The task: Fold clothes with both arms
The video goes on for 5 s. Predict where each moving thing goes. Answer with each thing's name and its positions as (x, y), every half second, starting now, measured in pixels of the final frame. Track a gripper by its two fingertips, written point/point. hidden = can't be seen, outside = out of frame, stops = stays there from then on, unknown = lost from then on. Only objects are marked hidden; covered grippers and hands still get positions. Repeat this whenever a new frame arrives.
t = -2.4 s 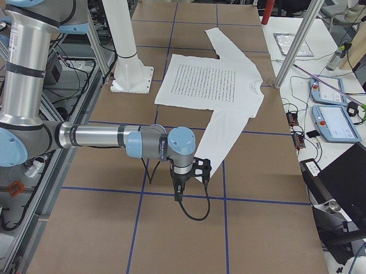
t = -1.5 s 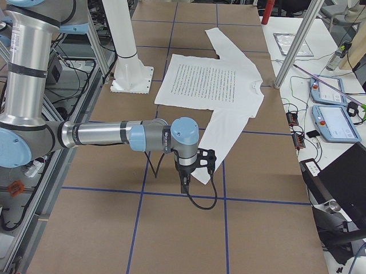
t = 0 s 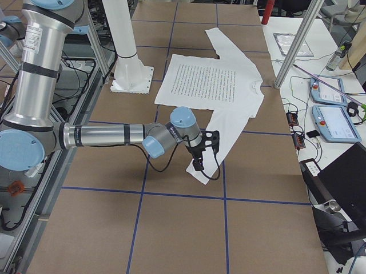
robot's right gripper: (202, 153)/(201, 170) (197, 159)/(194, 173) (195, 167)/(193, 178) (194, 168)/(192, 177) (193, 169)/(192, 177) (193, 172)/(193, 173) (197, 164)/(197, 164) (219, 134)/(219, 134) (236, 93)/(236, 93) (239, 62)/(239, 62) (233, 53)/(233, 53)

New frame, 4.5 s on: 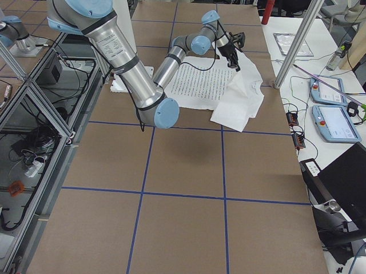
robot's left gripper: outside outside outside outside outside outside outside/(215, 2) (216, 9)/(212, 14) (213, 16)/(211, 21) (209, 27)/(207, 32) (206, 31)/(204, 35)
robot's right gripper: (239, 63)/(239, 63) (234, 54)/(234, 54) (227, 52)/(227, 52) (225, 48)/(225, 48) (223, 43)/(222, 47) (230, 45)/(228, 53) (241, 60)/(240, 69) (238, 89)/(241, 101) (230, 110)/(234, 124) stops

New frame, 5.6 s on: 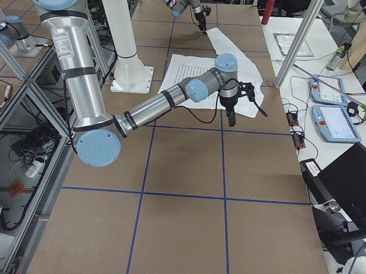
robot's left gripper: (205, 32)/(204, 35) (207, 32)/(207, 33) (218, 25)/(218, 26) (225, 29)/(225, 29) (224, 49)/(224, 49) (224, 67)/(224, 67) (212, 78)/(212, 78) (205, 82)/(204, 83) (207, 71)/(203, 75) (204, 49)/(200, 53) (194, 40)/(190, 45)
robot's right gripper: (229, 111)/(232, 126) (229, 111)/(232, 126) (228, 111)/(231, 126) (229, 112)/(232, 126) (229, 112)/(232, 126) (229, 112)/(231, 127) (229, 112)/(232, 127) (229, 111)/(232, 126) (226, 105)/(228, 119) (208, 95)/(207, 108) (180, 89)/(177, 101)

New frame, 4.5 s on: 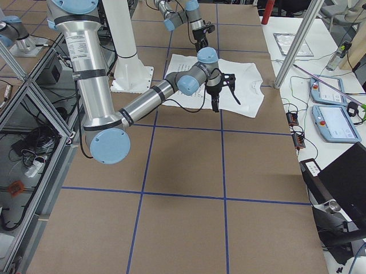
robot's left gripper: (205, 50)/(200, 54) (194, 41)/(191, 45) (185, 45)/(182, 49) (181, 51)/(179, 54) (178, 53)/(176, 56) (176, 55)/(175, 58) (175, 57)/(175, 57) (175, 54)/(175, 54) stops
robot's right gripper: (210, 95)/(209, 108) (182, 89)/(179, 101) (172, 89)/(168, 101) (171, 90)/(168, 102) (171, 90)/(167, 102) (171, 90)/(167, 102) (170, 90)/(167, 102) (168, 89)/(164, 101) (161, 93)/(157, 102) (157, 95)/(154, 101) (158, 95)/(155, 101)

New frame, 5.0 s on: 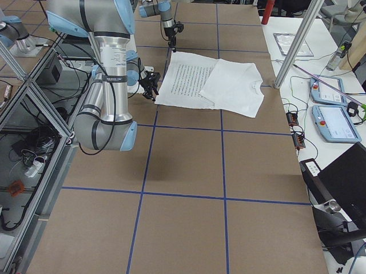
white long-sleeve printed shirt: (216, 85) (216, 85) (216, 85) (216, 85) (216, 85) (216, 85) (216, 85) (216, 84) (207, 81) (198, 77) (200, 76)
robot's left gripper: (175, 53)/(175, 53) (175, 53)/(175, 53) (174, 52)/(174, 52) (174, 52)/(174, 52) (174, 52)/(174, 52) (174, 52)/(174, 52) (174, 51)/(174, 51) (174, 51)/(174, 51) (170, 44)/(170, 44) (162, 23)/(162, 23) (182, 20)/(182, 20)
robot's right gripper: (158, 95)/(155, 101) (160, 97)/(158, 102) (161, 97)/(159, 102) (162, 98)/(160, 103) (161, 99)/(158, 104) (160, 100)/(157, 104) (159, 101)/(157, 104) (160, 98)/(160, 99) (160, 90)/(159, 90) (155, 77)/(154, 77) (176, 70)/(176, 70)

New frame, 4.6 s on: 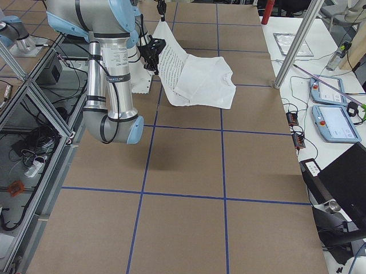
white long-sleeve printed shirt: (196, 76) (201, 76) (207, 76) (210, 77) (211, 79) (211, 80) (212, 81) (212, 81) (212, 81) (212, 80) (211, 71)
robot's left gripper: (163, 22)/(163, 22) (189, 19)/(189, 19) (216, 23)/(216, 23) (223, 38)/(222, 38) (225, 49)/(225, 50) (221, 46)/(221, 47) (206, 47)/(204, 52) (196, 53)/(194, 59) (189, 58)/(188, 62) (189, 57)/(189, 57) (209, 42)/(209, 42)
robot's right gripper: (157, 75)/(157, 75) (183, 70)/(183, 70) (211, 77)/(211, 77) (220, 82)/(220, 83) (223, 91)/(223, 91) (226, 87)/(225, 93) (223, 87)/(222, 97) stops

